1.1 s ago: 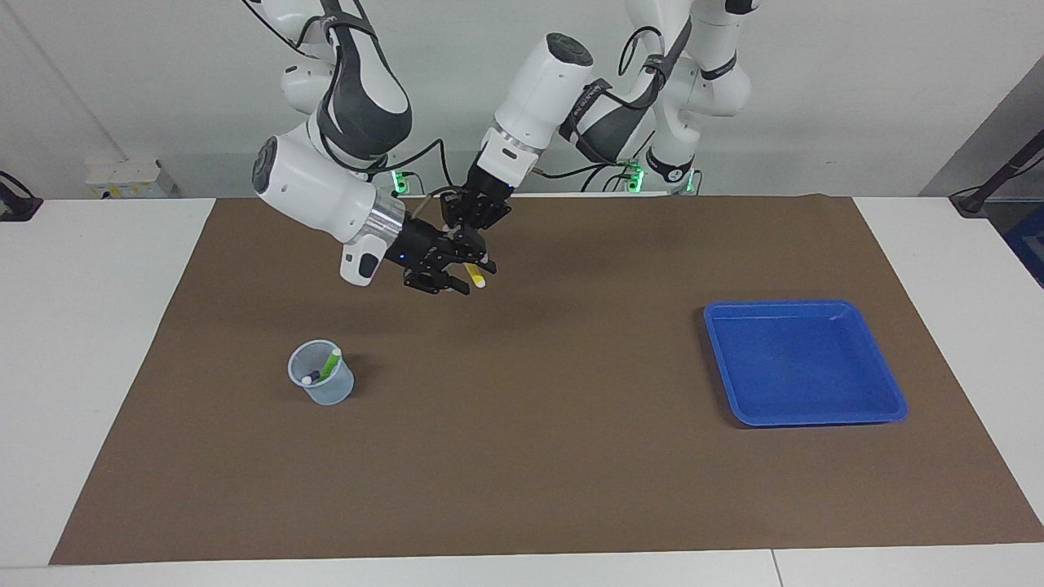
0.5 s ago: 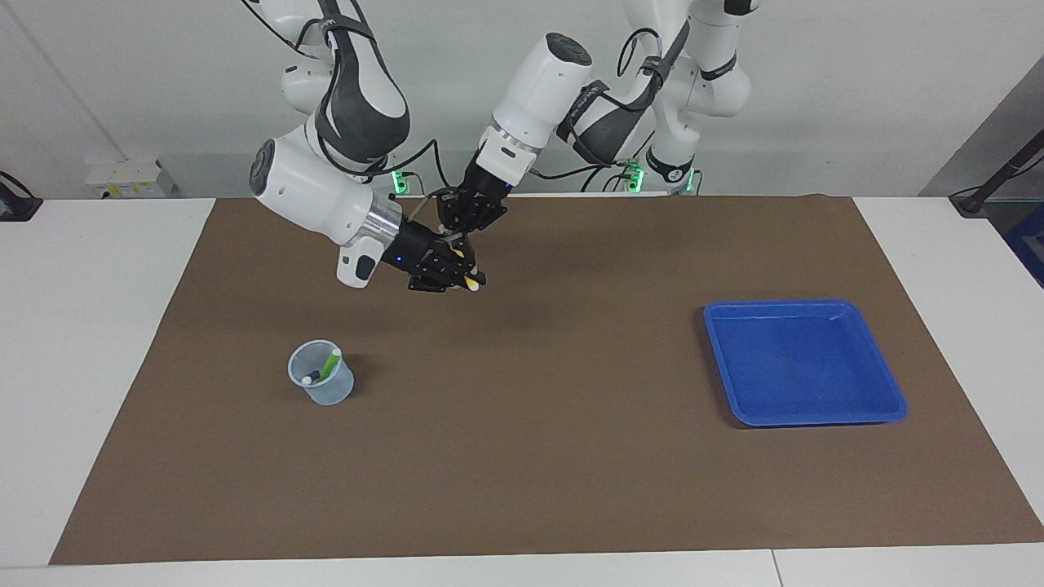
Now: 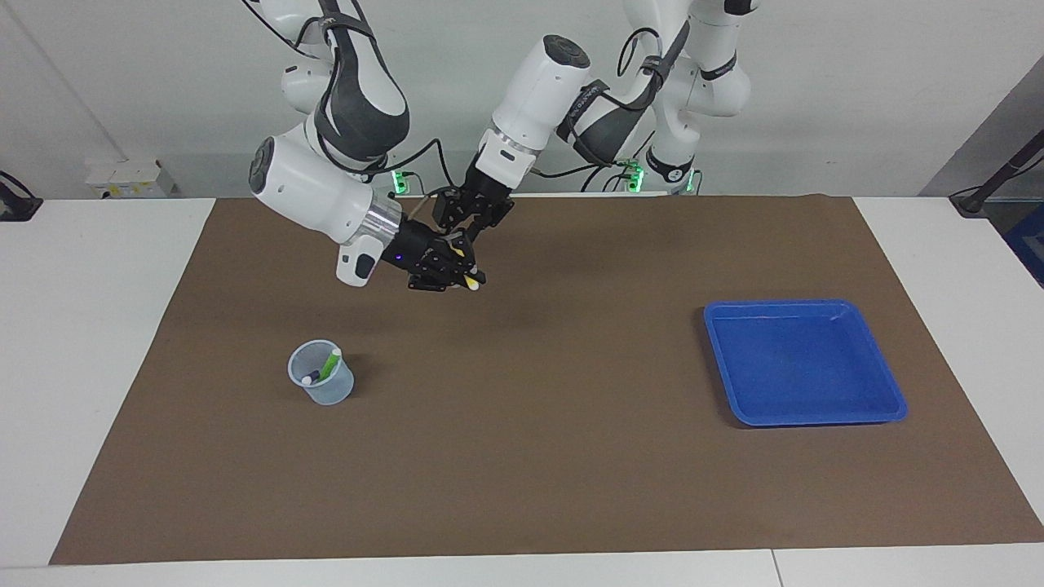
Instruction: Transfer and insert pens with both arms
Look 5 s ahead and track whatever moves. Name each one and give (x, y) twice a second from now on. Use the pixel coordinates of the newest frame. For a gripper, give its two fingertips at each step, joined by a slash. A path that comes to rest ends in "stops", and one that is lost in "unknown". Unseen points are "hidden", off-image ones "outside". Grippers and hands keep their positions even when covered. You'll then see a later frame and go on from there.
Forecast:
yellow pen: (462, 264) (446, 278) (343, 323) (322, 349) (323, 359) (323, 362) (322, 367) (320, 374) stops
robot's left gripper: (438, 242)/(464, 242) (476, 216)/(518, 211) (586, 244)/(629, 237) (675, 265)/(720, 254) (723, 267)/(771, 260) (746, 266)/(795, 258) (752, 256)/(803, 252) stops
robot's right gripper: (476, 286)/(483, 280) (459, 304)/(467, 298) (362, 349)/(370, 340) (338, 370)/(347, 362) (342, 372)/(350, 363) (332, 362)/(339, 353) (333, 366)/(340, 357) (312, 379)/(343, 340) (259, 379)/(303, 338) (227, 356)/(283, 331) (251, 301)/(310, 297)

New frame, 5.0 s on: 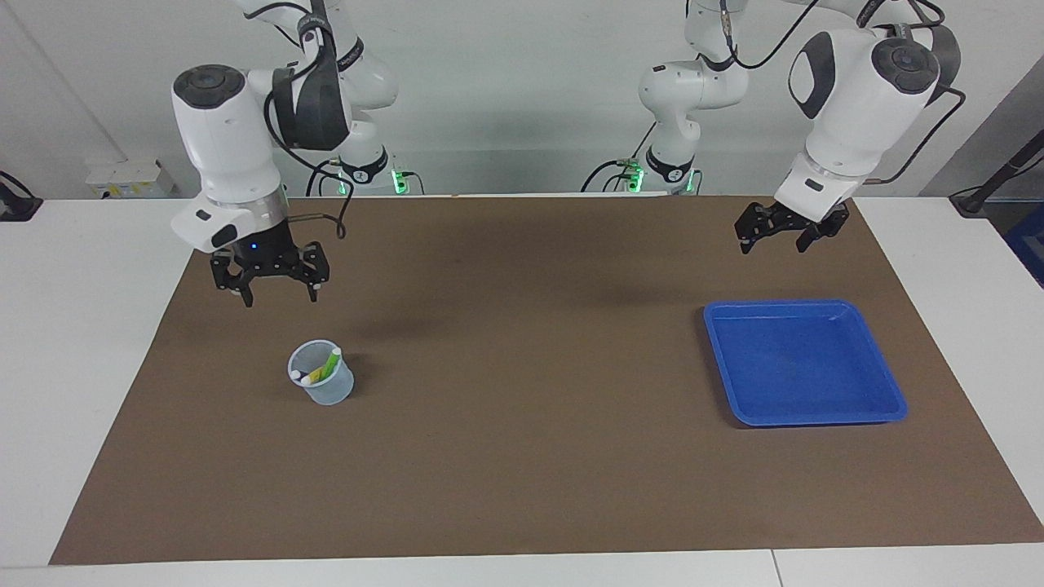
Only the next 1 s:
robot's right gripper: (251, 301)/(311, 297) (223, 220)/(287, 223) (217, 201)/(279, 203)

